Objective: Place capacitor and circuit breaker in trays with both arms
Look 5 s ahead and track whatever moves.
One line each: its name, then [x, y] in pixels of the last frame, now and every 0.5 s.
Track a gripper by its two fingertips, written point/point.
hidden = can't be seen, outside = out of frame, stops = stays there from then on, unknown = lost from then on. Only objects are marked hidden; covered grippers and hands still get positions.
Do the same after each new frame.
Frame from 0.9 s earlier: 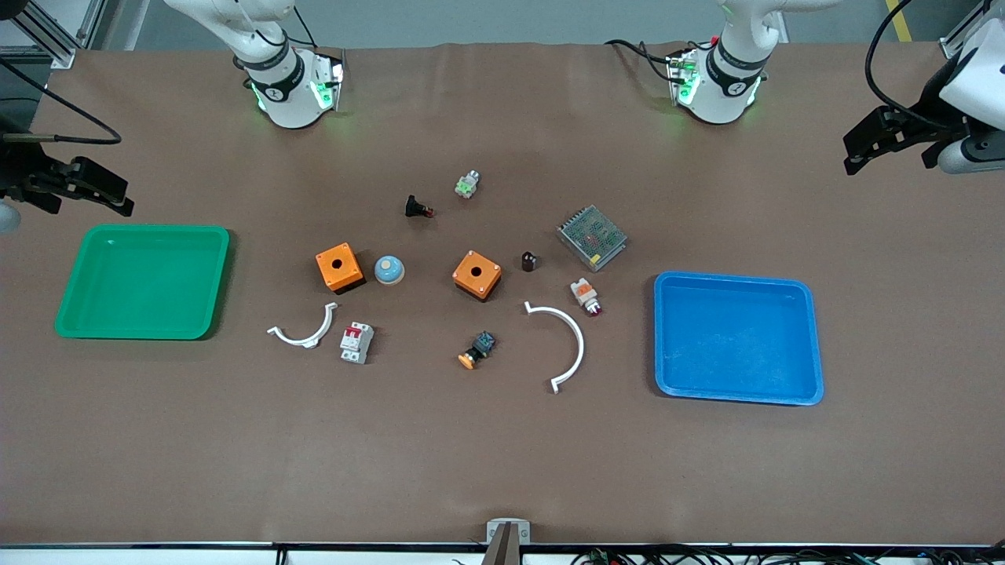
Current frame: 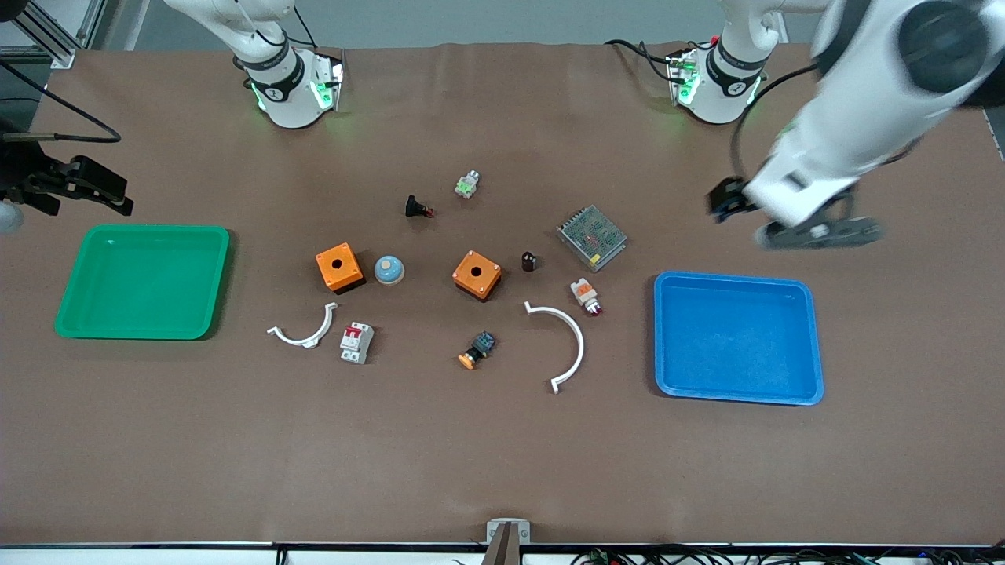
white circuit breaker with red switches: [356, 342] [356, 342] [356, 342] [356, 342] [356, 342] [305, 327] [238, 308] [170, 289] [181, 285] [190, 282] [190, 282]
small black cylindrical capacitor: [529, 261] [529, 261] hidden hidden hidden hidden hidden [554, 278] [672, 288] [780, 294] [783, 294]
robot's left gripper: [724, 217]/[786, 214] [563, 247]/[609, 234] [515, 259]/[551, 238] [512, 265]/[540, 247] [513, 264]/[535, 250] [521, 267]/[535, 257] [524, 270]/[535, 261] [567, 280]/[580, 270] [682, 291]/[697, 282] [774, 293]/[790, 287] [779, 291]/[794, 285]
robot's right gripper: [60, 209]/[127, 209] [95, 232]/[153, 235] [255, 303]/[298, 313] [332, 333]/[371, 342] [340, 339]/[369, 344] [334, 341]/[351, 344] [227, 311]/[248, 311] [156, 289]/[175, 286] [162, 278]/[179, 273] [148, 292]/[185, 281] [93, 274]/[146, 263]

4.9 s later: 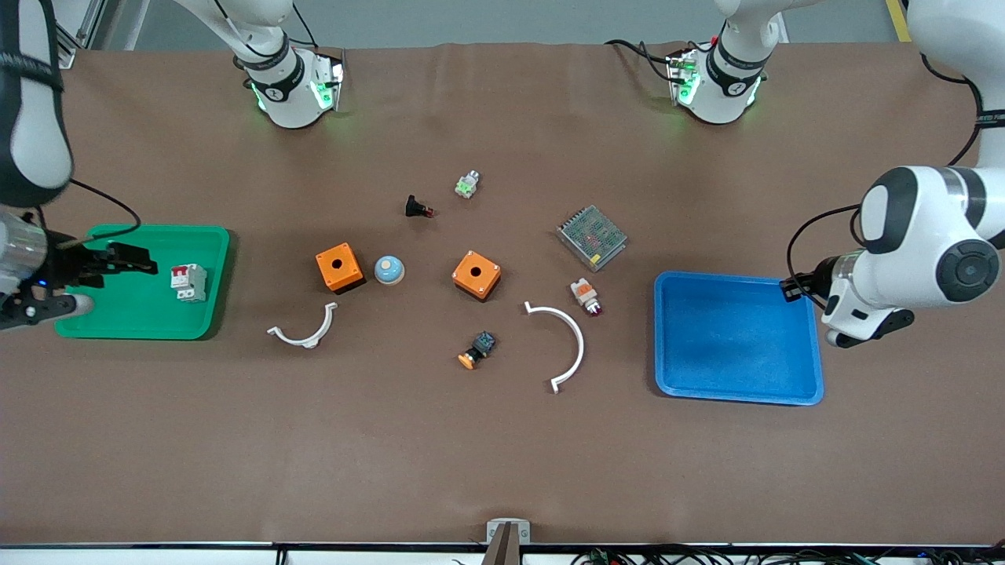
small black cylindrical capacitor: [790, 289] [758, 312] [752, 318] stops
robot's left gripper: [785, 286]/[801, 280] [753, 312]/[767, 307] [740, 323]/[756, 318] [757, 348]/[799, 335] [838, 318]/[896, 301] [831, 253]/[897, 238] [818, 221]/[885, 211] [831, 206]/[898, 200] [833, 205]/[900, 201] [830, 204]/[899, 202] [836, 197]/[904, 195]
robot's right gripper: [106, 282]/[155, 269] [84, 249]/[142, 247] [61, 182]/[129, 182] [80, 220]/[142, 225] [76, 199]/[139, 206] [78, 202]/[141, 206] stops

